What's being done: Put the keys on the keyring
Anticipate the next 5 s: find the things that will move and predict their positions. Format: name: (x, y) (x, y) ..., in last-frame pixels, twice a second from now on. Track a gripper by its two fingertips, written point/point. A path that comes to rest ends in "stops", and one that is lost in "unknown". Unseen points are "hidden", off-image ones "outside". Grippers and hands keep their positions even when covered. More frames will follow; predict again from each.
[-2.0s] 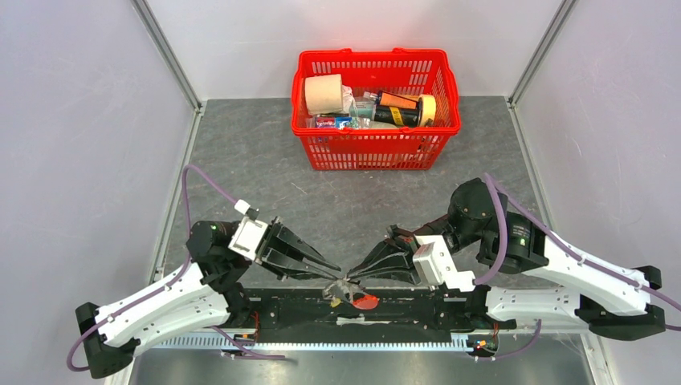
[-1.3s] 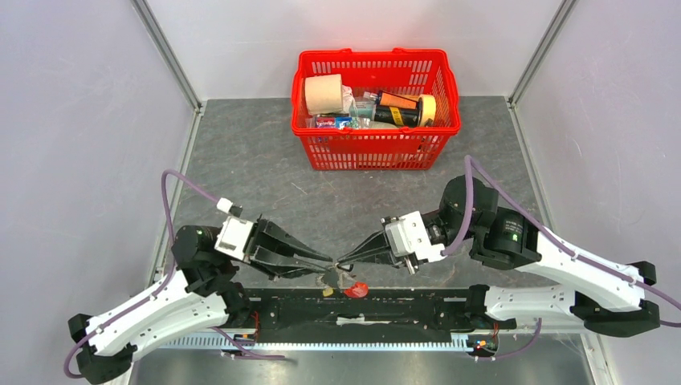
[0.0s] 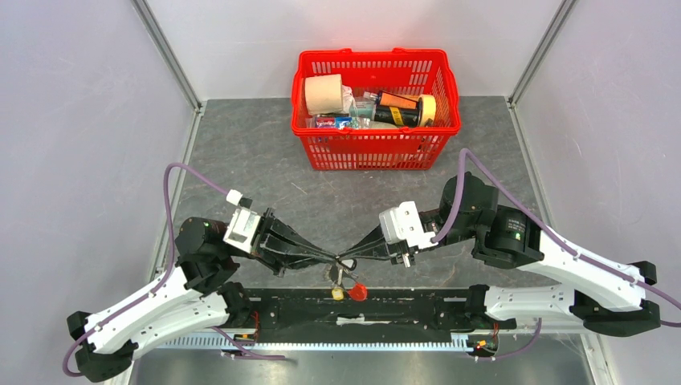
metal keyring holder with red handle: (349, 282) (348, 276) (348, 281) (348, 301) (362, 319) stops
black-headed key: (348, 264) (350, 260) (351, 261) (375, 294) (427, 346) stops
key with blue tag: hidden hidden hidden (356, 310) (378, 341) stops
robot's left gripper: (337, 257)/(337, 257) (338, 253)/(338, 253) (341, 241)/(341, 241) (343, 223)/(343, 223) (338, 217)/(338, 217) (338, 209)/(342, 220) (333, 212)/(339, 224) (330, 216)/(336, 227) stops
robot's right gripper: (338, 256)/(338, 256) (339, 253)/(339, 253) (341, 243)/(341, 242) (353, 233)/(353, 226) (355, 235)/(359, 223) (380, 268)/(388, 257) (378, 307)/(388, 299) (368, 303)/(378, 297) (378, 303)/(387, 297) (391, 320)/(401, 314) (385, 322)/(395, 319)

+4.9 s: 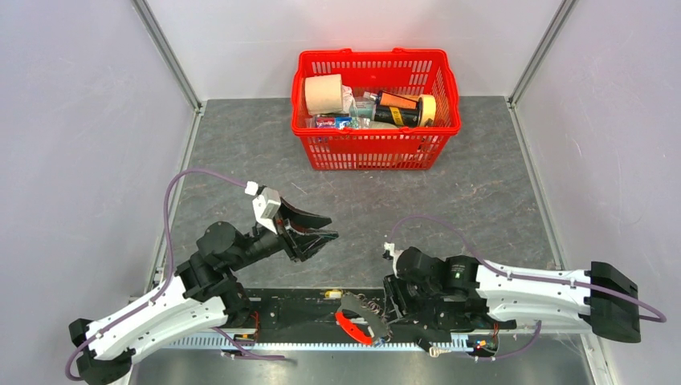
metal keyring holder with red handle: (362, 319) (362, 319) (362, 319) (355, 312) (341, 299) (345, 263) (355, 236) (339, 212) stops
key with blue tag: (378, 341) (378, 341) (378, 341) hidden hidden hidden (377, 259) (364, 246) (358, 242) stops
key with yellow tag: (334, 295) (334, 295) (334, 295) (327, 295) (316, 296) hidden (339, 228) (333, 204) stops
robot's left gripper: (333, 220)/(338, 232) (330, 222)/(335, 234) (328, 223)/(333, 235) (328, 224)/(333, 236) (330, 231)/(333, 244) (330, 233)/(331, 247) (328, 234)/(330, 248) (326, 234)/(327, 248) (327, 234)/(329, 247) (330, 233)/(333, 246) (335, 230)/(339, 243)
robot's right gripper: (385, 322)/(395, 319) (386, 322)/(392, 320) (389, 323)/(392, 322) (390, 318)/(390, 318) (364, 290)/(364, 290) (364, 251)/(364, 251) (380, 242)/(380, 242) (358, 228)/(358, 228) (352, 212)/(357, 220) (373, 229)/(386, 235) (377, 231)/(391, 226)

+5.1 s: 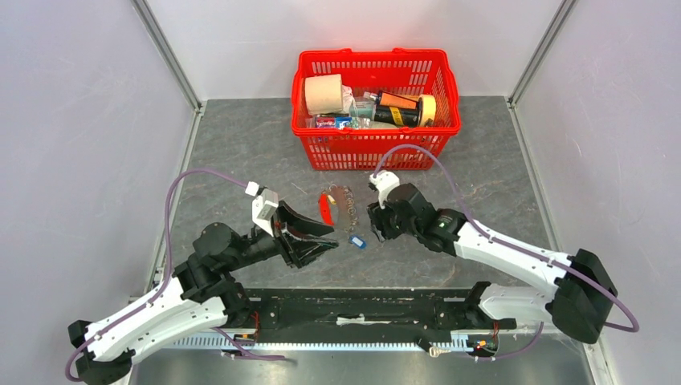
metal keyring holder with red handle: (337, 207) (337, 207) (337, 207) (337, 207) (337, 207) (337, 207) (337, 207) (337, 207) (343, 213) (358, 243) (368, 264)
key with blue tag: (358, 241) (358, 241) (358, 241) (358, 241) (358, 241) (358, 241) (358, 241) (355, 241) (352, 233) (365, 243) (377, 264)
key with yellow tag: (331, 199) (331, 199) (331, 199) (331, 199) (331, 199) (331, 199) (331, 199) (331, 199) (339, 211) (356, 254) (358, 276)
robot's left gripper: (334, 228)/(338, 240) (324, 220)/(330, 230) (318, 220)/(325, 229) (316, 221)/(323, 230) (315, 221)/(322, 230) (317, 222)/(324, 231) (317, 222)/(324, 231) (317, 222)/(325, 232) (319, 224)/(326, 234) (329, 235)/(333, 247) (338, 240)/(339, 253)
robot's right gripper: (372, 227)/(384, 219) (357, 228)/(362, 214) (350, 227)/(354, 217) (347, 229)/(354, 225) (352, 232)/(359, 232) (354, 229)/(361, 229) (352, 226)/(355, 226) (354, 229)/(354, 229) (359, 220)/(359, 220) (359, 225)/(359, 225) (365, 250)/(365, 250)

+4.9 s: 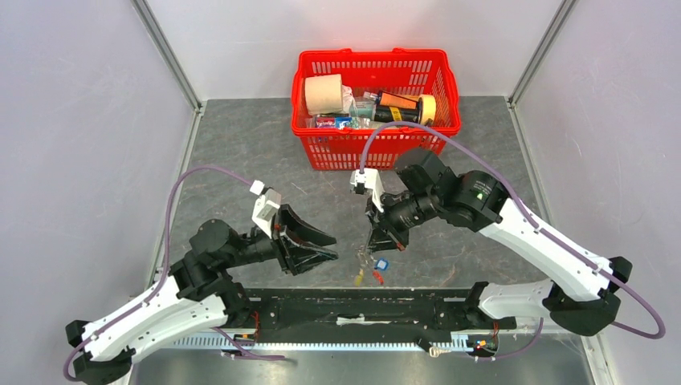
metal keyring holder with red handle: (370, 264) (350, 265) (357, 280) (360, 277) (364, 276) (362, 282) (359, 279) (357, 276) (345, 284) (335, 288) (337, 288)
key with blue tag: (380, 264) (352, 265) (360, 279) (364, 276) (371, 275) (368, 279) (363, 280) (362, 278) (350, 284) (341, 291) (342, 292)
key with yellow tag: (360, 277) (345, 273) (353, 290) (358, 283) (362, 282) (351, 286) (360, 287) (358, 261) (346, 275) (342, 275) (352, 278)
robot's left gripper: (337, 240)/(338, 253) (351, 242)/(351, 254) (357, 244)/(357, 256) (361, 248)/(361, 254) (361, 246)/(360, 255) (362, 248)/(361, 253) (362, 254)/(362, 254) (352, 255)/(352, 255) (344, 261)/(344, 261) (338, 266)/(338, 266) (339, 268)/(339, 268)
robot's right gripper: (366, 250)/(366, 250) (360, 251)/(360, 251) (360, 254)/(360, 254) (359, 255)/(359, 255) (364, 256)/(364, 256) (364, 257)/(364, 257) (365, 258)/(365, 258) (373, 268)/(372, 252) (378, 253)/(386, 236) (400, 287)/(413, 281) (412, 321)/(428, 318)

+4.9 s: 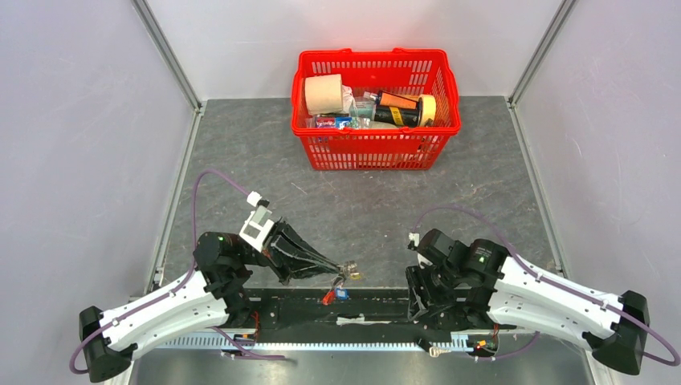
metal keyring holder with red handle: (336, 287) (344, 296) (336, 296) (338, 294) (342, 296) (338, 292) (327, 296) (326, 302) (336, 293) stops
black-headed key: (427, 346) (427, 346) (427, 346) (427, 348) (419, 341) (396, 310) (387, 250) (374, 236) stops
key with yellow tag: (353, 274) (340, 303) (350, 302) (345, 290) (341, 296) (343, 279) (334, 289) (320, 307) (343, 284) (348, 282) (331, 302)
robot's right gripper: (410, 318)/(427, 315) (413, 333)/(431, 329) (409, 342)/(428, 336) (415, 342)/(425, 338) (411, 334)/(416, 331) (388, 292)/(393, 289) (383, 234)/(388, 233) (370, 224)/(388, 221) (377, 232)/(391, 229) (372, 234)/(384, 233) (373, 234)/(381, 233)

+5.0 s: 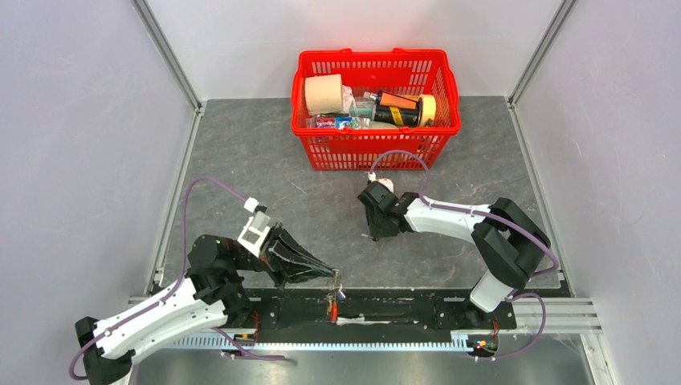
metal keyring holder with red handle: (335, 297) (336, 294) (333, 291) (334, 288) (335, 287) (338, 283) (351, 264) (345, 263) (340, 262) (341, 263) (343, 256)
black-headed key: (372, 236) (372, 236) (374, 235) (374, 238) (372, 242) (370, 246) (361, 249) (355, 246) (350, 242) stops
key with blue tag: (342, 294) (339, 294) (337, 294) (338, 292) (338, 290) (341, 285) (355, 261) (349, 260) (344, 258) stops
key with yellow tag: (330, 304) (342, 295) (342, 282) (344, 281) (347, 287) (349, 287) (348, 260) (345, 266) (342, 272) (336, 274) (339, 252)
robot's left gripper: (335, 271)/(335, 271) (335, 271)/(335, 271) (335, 271)/(335, 271) (335, 271)/(335, 271) (337, 275)/(337, 275) (341, 259)/(341, 259) (343, 241)/(343, 241) (342, 238)/(342, 238) (340, 238)/(340, 238) (337, 238)/(337, 238) (334, 237)/(334, 237)
robot's right gripper: (373, 234)/(382, 233) (376, 230)/(380, 230) (379, 229)/(379, 229) (379, 220)/(379, 220) (373, 214)/(373, 214) (376, 238)/(376, 238) (362, 240)/(362, 240) (349, 236)/(349, 236) stops

